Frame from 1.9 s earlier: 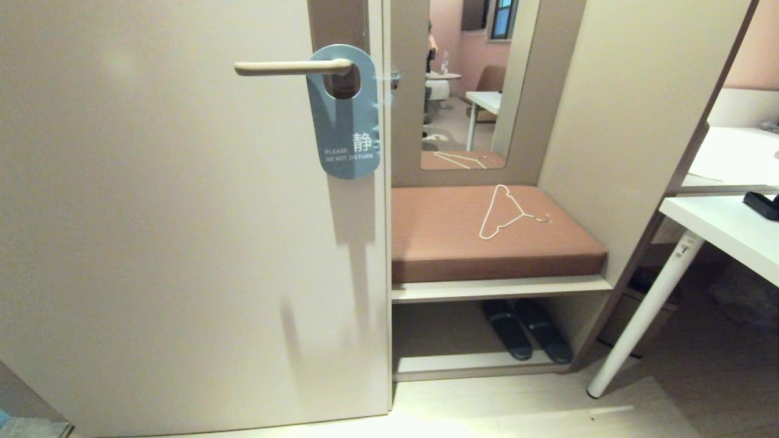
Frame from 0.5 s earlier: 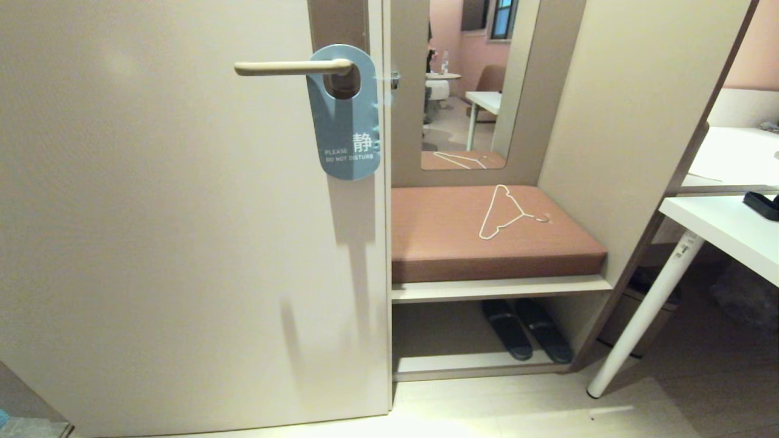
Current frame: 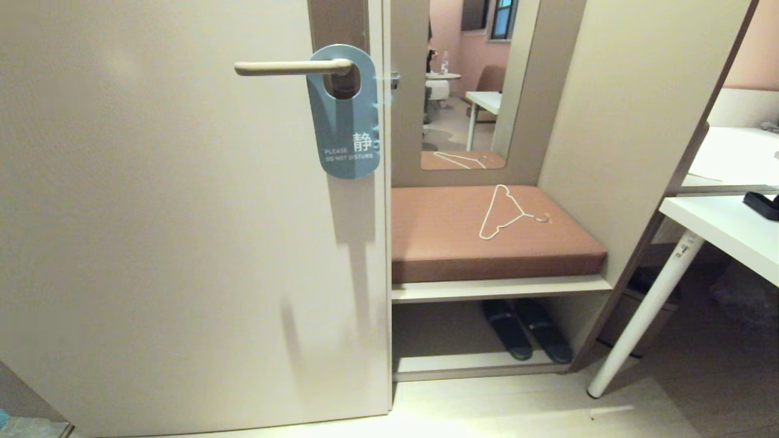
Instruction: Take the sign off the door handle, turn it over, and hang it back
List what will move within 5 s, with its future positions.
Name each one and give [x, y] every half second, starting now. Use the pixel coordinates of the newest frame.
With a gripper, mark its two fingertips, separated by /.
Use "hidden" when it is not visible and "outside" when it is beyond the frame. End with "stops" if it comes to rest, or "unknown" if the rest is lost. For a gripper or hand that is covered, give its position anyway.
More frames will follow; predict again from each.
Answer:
blue do-not-disturb sign: [346, 112] [346, 112] [346, 112] [346, 112] [346, 112] [346, 112] [346, 112] [346, 112] [346, 112] [353, 112] [387, 112]

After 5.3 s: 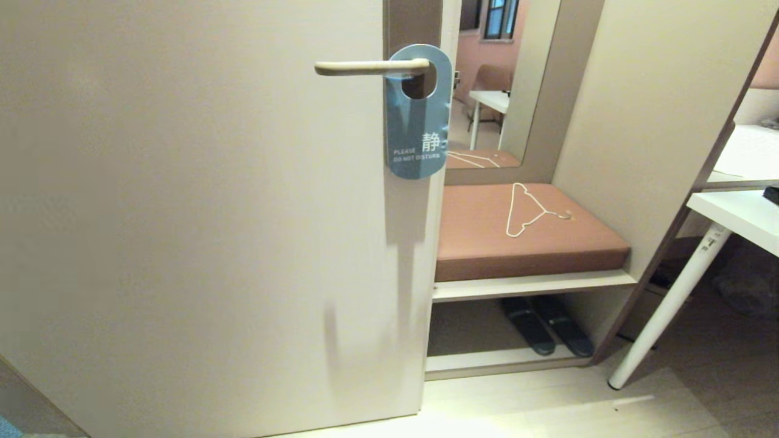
robot's right gripper: outside outside outside outside outside outside outside outside [678, 106]/[678, 105] [600, 99]/[601, 99] [523, 101]/[523, 101]

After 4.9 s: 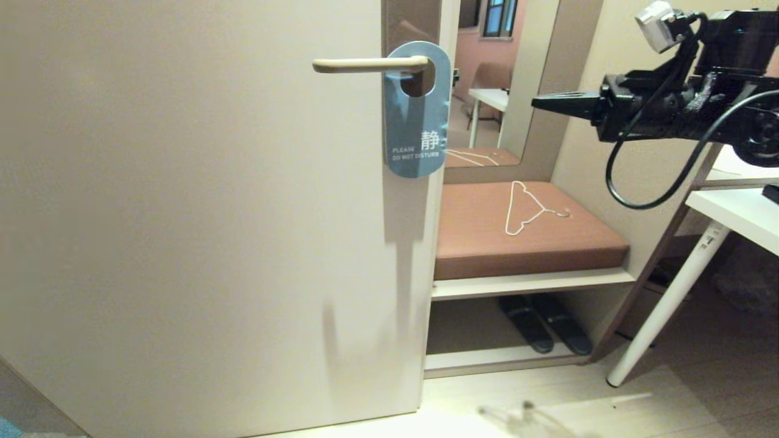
robot's right gripper: [533, 99]/[533, 98] [480, 125]/[480, 125] [463, 137]/[463, 128] [457, 141]/[459, 122] [444, 148]/[446, 125] [432, 150]/[434, 125] [424, 148]/[426, 121] [411, 150]/[413, 120] [409, 150]/[411, 119] [404, 153]/[406, 122] [403, 151]/[405, 124]

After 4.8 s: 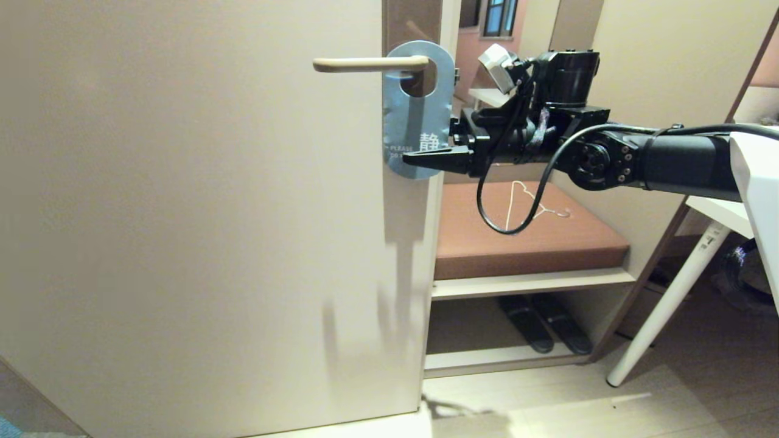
blue do-not-disturb sign: [417, 111] [420, 111] [426, 110] [418, 104] [411, 99] [395, 92] [379, 90] [369, 89] [361, 85] [353, 96] [348, 107]
robot's right gripper: [403, 153]/[405, 122] [405, 143]/[406, 128] [418, 130]/[418, 129] [411, 123]/[411, 122] [398, 119]/[399, 118] [381, 103]/[382, 102] [378, 99]/[379, 98] [371, 98]/[372, 98] [360, 90]/[361, 89] [346, 79]/[348, 78] [341, 95]/[343, 94]

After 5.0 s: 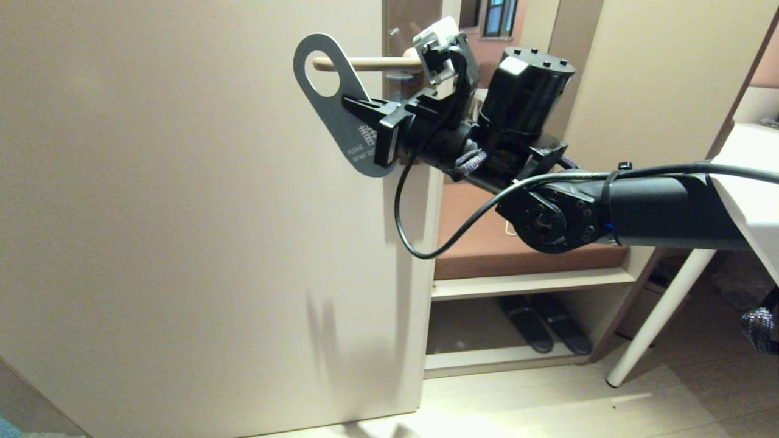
blue do-not-disturb sign: [348, 107] [362, 132] [400, 160] [515, 186] [668, 197] [764, 253] [770, 344] [765, 413] [766, 417] stops
robot's right gripper: [341, 95]/[343, 94] [356, 120]/[357, 119] [394, 144]/[395, 143] [503, 166]/[504, 165] [667, 170]/[668, 170] outside outside outside outside stops

